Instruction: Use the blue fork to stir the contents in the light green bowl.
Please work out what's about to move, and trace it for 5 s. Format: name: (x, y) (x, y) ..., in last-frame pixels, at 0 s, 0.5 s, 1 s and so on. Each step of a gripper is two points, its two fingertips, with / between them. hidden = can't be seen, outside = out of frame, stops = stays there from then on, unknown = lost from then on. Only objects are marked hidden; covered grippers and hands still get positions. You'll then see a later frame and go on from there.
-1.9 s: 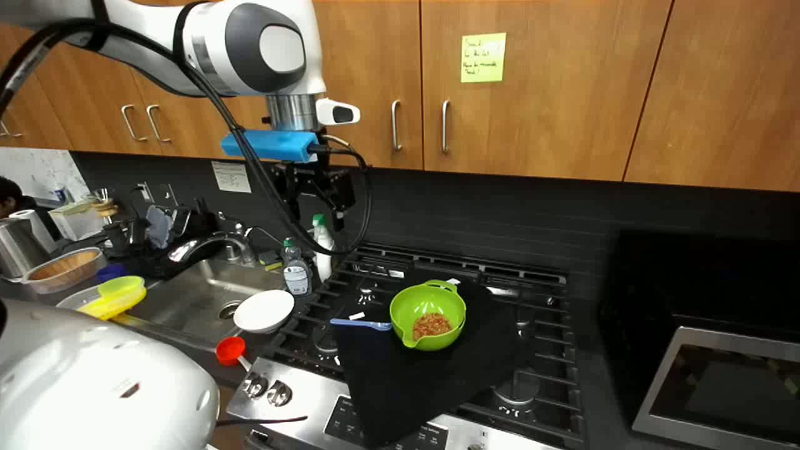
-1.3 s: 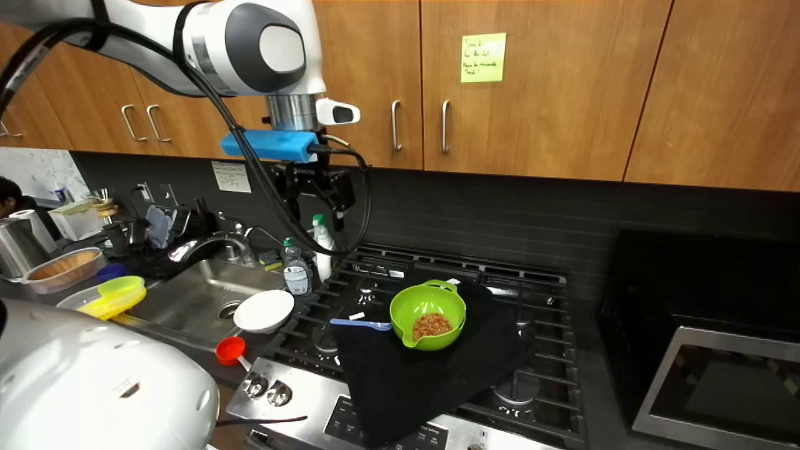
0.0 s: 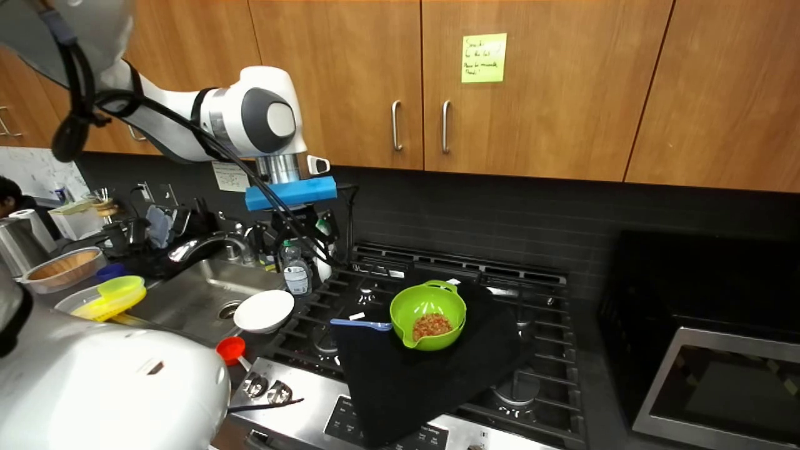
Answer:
gripper: (328, 262)/(283, 271) (327, 254)/(284, 266) (312, 255)/(277, 275) (308, 259)/(286, 285) (313, 276)/(295, 302) (322, 281)/(304, 307) (326, 286)/(308, 311) (325, 287)/(306, 312) (325, 285)/(306, 307) (319, 255)/(304, 276) (309, 257)/(299, 278)

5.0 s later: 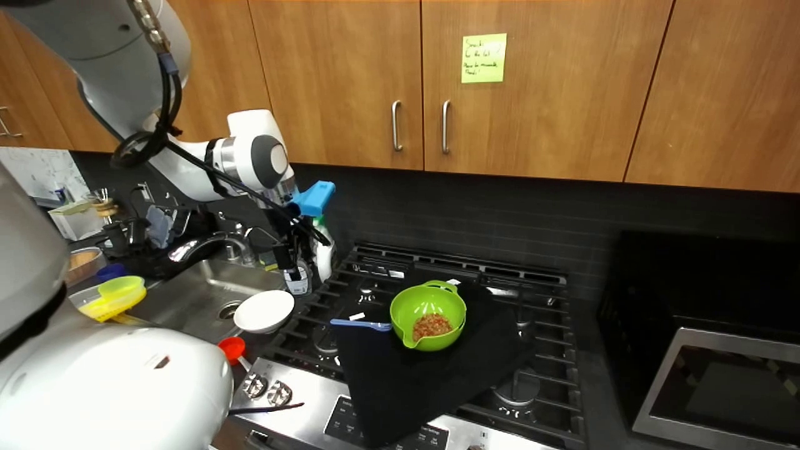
gripper: (309, 257)/(299, 278) (305, 261)/(294, 281) (299, 286)/(288, 306) (304, 305)/(294, 324) (320, 304)/(312, 323) (333, 306)/(323, 324) (334, 307)/(323, 325) (335, 310)/(325, 328) stops

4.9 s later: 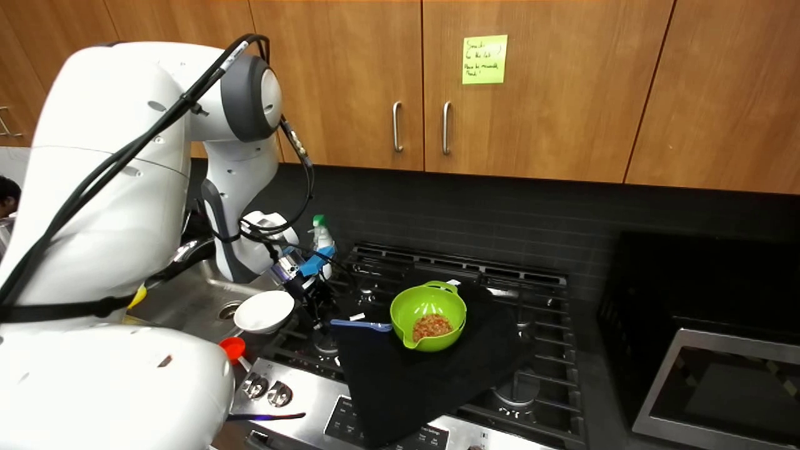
blue fork: (362, 324) (362, 324) (363, 325) (365, 326) (365, 327) (365, 327) (364, 331) (362, 332) (358, 321) (350, 311) (343, 301)
gripper: (338, 312)/(329, 330) (336, 312)/(326, 330) (337, 312)/(327, 331) (341, 319)/(335, 330) (343, 323)/(340, 329) (350, 321)/(345, 332) (349, 326)/(347, 330) (347, 327)/(345, 331) (343, 316)/(341, 320) (335, 305)/(333, 308) (326, 293)/(324, 297)

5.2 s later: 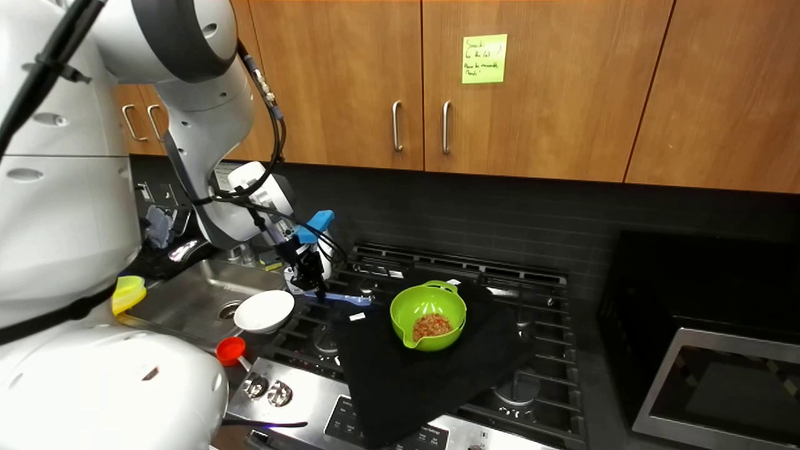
blue fork: (340, 297) (343, 288) (346, 280) (347, 278) (349, 276) (356, 270) (355, 272) (354, 275) (371, 275) (388, 278) (405, 281)
gripper: (326, 291)/(324, 295) (326, 281)/(325, 285) (325, 270)/(324, 275) (330, 278)/(328, 283) (328, 266)/(326, 271) (338, 256)/(336, 261) (334, 258)/(332, 264) (338, 260)/(335, 265) (357, 257)/(353, 262) (364, 250)/(360, 256) (392, 258)/(388, 263)

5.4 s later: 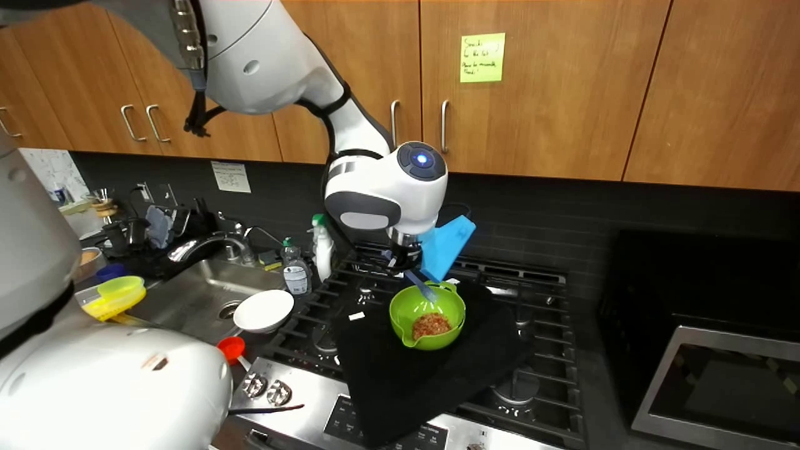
blue fork: (419, 284) (407, 292) (399, 299) (399, 299) (410, 301) (409, 302) (412, 310) (415, 318) (413, 319) (410, 318) (405, 313)
gripper: (403, 265)/(399, 271) (386, 276)/(382, 282) (382, 280)/(379, 285) (383, 280)/(379, 286) (395, 282)/(391, 288) (394, 283)/(391, 288) (401, 291)/(398, 296) (404, 299)/(401, 304) (403, 302)/(399, 306) (401, 304)/(397, 309) (394, 300)/(390, 305)

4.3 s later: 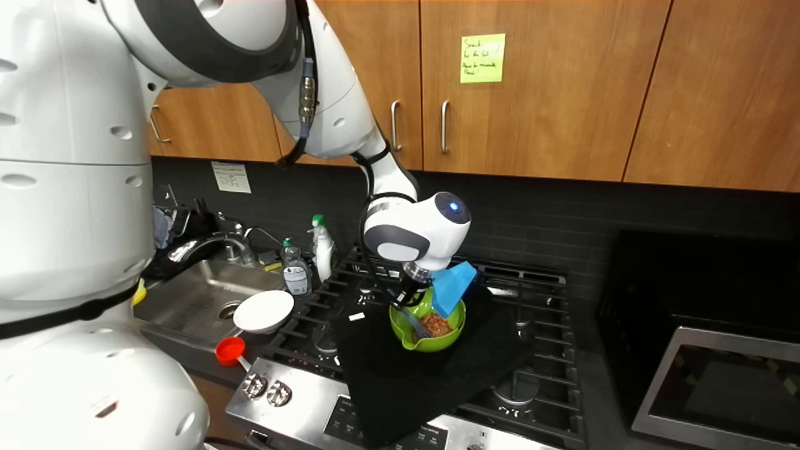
blue fork: (412, 320) (407, 315) (402, 310) (400, 305) (415, 302) (431, 304) (453, 309) (448, 311) (429, 315) (412, 315) (398, 315)
light green bowl with food: (426, 318) (424, 316) (423, 314) (422, 313) (427, 315) (434, 312) (444, 307) (439, 309) (431, 312) (426, 312) (422, 311)
gripper: (402, 303)/(399, 308) (400, 304)/(397, 309) (383, 293)/(380, 297) (389, 288)/(386, 292) (407, 288)/(404, 292) (423, 287)/(420, 292) (447, 290)/(443, 295) (441, 289)/(437, 294) (421, 297)/(417, 301) (401, 301)/(397, 306) (385, 298)/(382, 303)

